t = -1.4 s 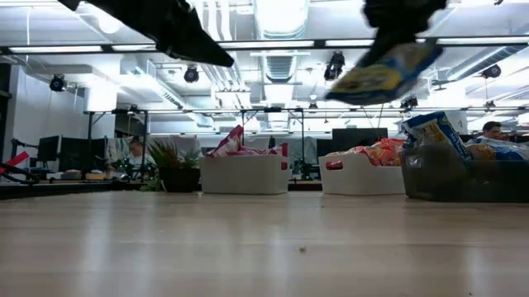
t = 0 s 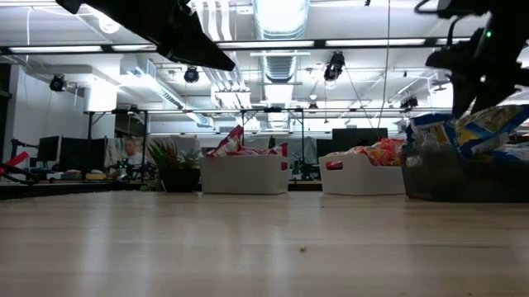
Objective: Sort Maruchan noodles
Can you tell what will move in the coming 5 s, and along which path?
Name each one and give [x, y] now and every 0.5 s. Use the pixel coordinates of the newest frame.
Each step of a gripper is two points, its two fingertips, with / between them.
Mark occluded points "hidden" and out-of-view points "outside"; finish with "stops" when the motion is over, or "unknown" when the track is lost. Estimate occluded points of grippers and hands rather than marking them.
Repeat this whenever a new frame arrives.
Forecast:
blue and yellow noodle packet: [489, 131] [489, 131] [491, 139] [488, 131] [491, 139] [491, 134] [492, 139] [493, 147] stops
robot's left gripper: [233, 67]/[233, 66] [233, 67]/[233, 66] [233, 67]/[233, 66] [233, 65]/[234, 64] [233, 65]/[234, 65] [217, 67]/[217, 66] [169, 43]/[168, 40] [159, 26]/[158, 23] [161, 23]/[160, 20] [155, 24]/[153, 22] [150, 33]/[149, 31]
robot's right gripper: [457, 119]/[470, 121] [424, 112]/[431, 112] [424, 147]/[424, 147] [403, 125]/[403, 125] [431, 151]/[431, 151] [409, 119]/[409, 119] [405, 96]/[405, 96] [435, 146]/[435, 146] [405, 93]/[405, 93] [395, 64]/[395, 64] [404, 42]/[404, 42]

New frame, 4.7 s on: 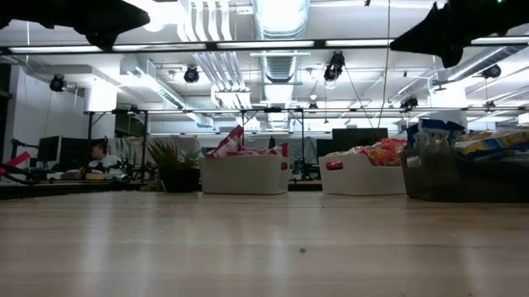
robot's left gripper: [151, 19]/[150, 17] [148, 39]/[147, 37] [145, 54]/[144, 52] [145, 82]/[145, 80] stops
robot's right gripper: [391, 46]/[391, 46] [415, 45]/[415, 45] [417, 48]/[417, 48] [416, 84]/[416, 84] stops

